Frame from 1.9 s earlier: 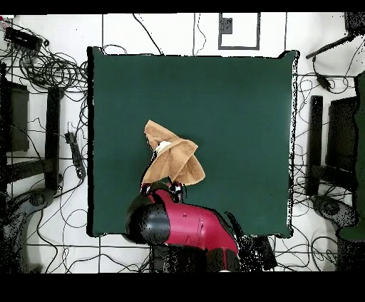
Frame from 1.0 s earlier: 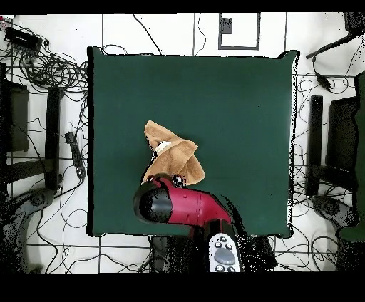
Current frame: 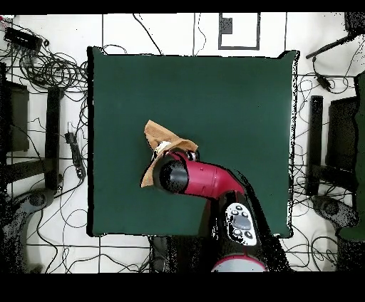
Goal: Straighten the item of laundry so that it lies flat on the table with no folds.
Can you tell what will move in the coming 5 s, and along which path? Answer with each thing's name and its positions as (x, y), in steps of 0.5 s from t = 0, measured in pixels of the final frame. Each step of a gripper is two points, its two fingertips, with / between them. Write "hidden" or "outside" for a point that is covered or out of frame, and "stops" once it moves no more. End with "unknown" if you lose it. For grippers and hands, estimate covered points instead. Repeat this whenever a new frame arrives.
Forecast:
gripper: (177, 152)/(189, 153) (184, 153)/(195, 153) (184, 154)/(196, 155) (194, 151)/(206, 152) (197, 151)/(208, 152) (188, 143)/(199, 144) (183, 138)/(194, 139) (178, 143)/(190, 144) (177, 146)/(188, 146) (180, 146)/(191, 145) (179, 151)/(190, 150)

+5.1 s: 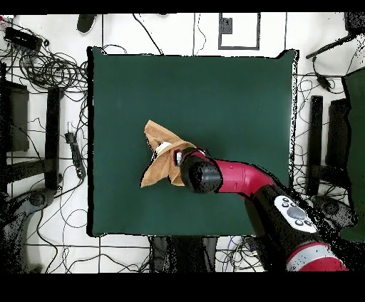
gripper: (178, 151)/(189, 150) (180, 154)/(191, 153) (191, 151)/(202, 150) (190, 150)/(200, 150) (183, 154)/(194, 153) (189, 152)/(189, 152) (190, 146)/(190, 146) (190, 141)/(190, 141) (191, 136)/(191, 136) (197, 130)/(200, 130) (191, 131)/(203, 129)

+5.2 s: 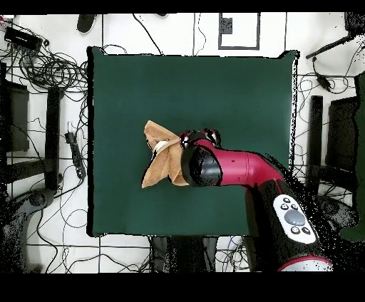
tan towel: (172, 158) (172, 158) (172, 158) (168, 160) (162, 163) (157, 166) (156, 169) (162, 175) (170, 188) stops
gripper: (191, 131)/(203, 129) (189, 135)/(201, 134) (186, 142)/(197, 142) (178, 149)/(188, 149) (167, 151)/(177, 151) (158, 155)/(168, 154) (147, 160)/(157, 159) (155, 172)/(166, 170) (174, 192)/(186, 190) (180, 196)/(191, 195) (177, 177)/(188, 178)

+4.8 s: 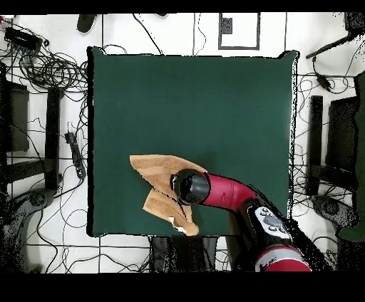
tan towel: (171, 189) (171, 189) (170, 189) (170, 188) (170, 188) (171, 187) (173, 184) (179, 172) (183, 161) (183, 156) (178, 149)
gripper: (178, 181)/(189, 181) (173, 177)/(184, 178) (172, 171)/(182, 172) (172, 170)/(183, 171) (173, 170)/(183, 170) (174, 169)/(184, 170) (178, 162)/(188, 163) (187, 146)/(198, 147) (194, 132)/(204, 132) (193, 127)/(203, 127) (181, 118)/(192, 118)

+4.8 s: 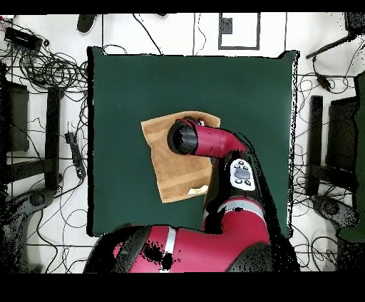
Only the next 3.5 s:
tan towel: (181, 153) (172, 142) (164, 139) (154, 139) (149, 150) (150, 159) (154, 163) (164, 164)
gripper: (187, 122)/(198, 122) (170, 112)/(180, 113) (156, 105)/(167, 107) (135, 113)/(145, 117) (121, 132)/(130, 138) (130, 146)/(139, 152) (146, 157)/(154, 164) (171, 159)/(179, 166)

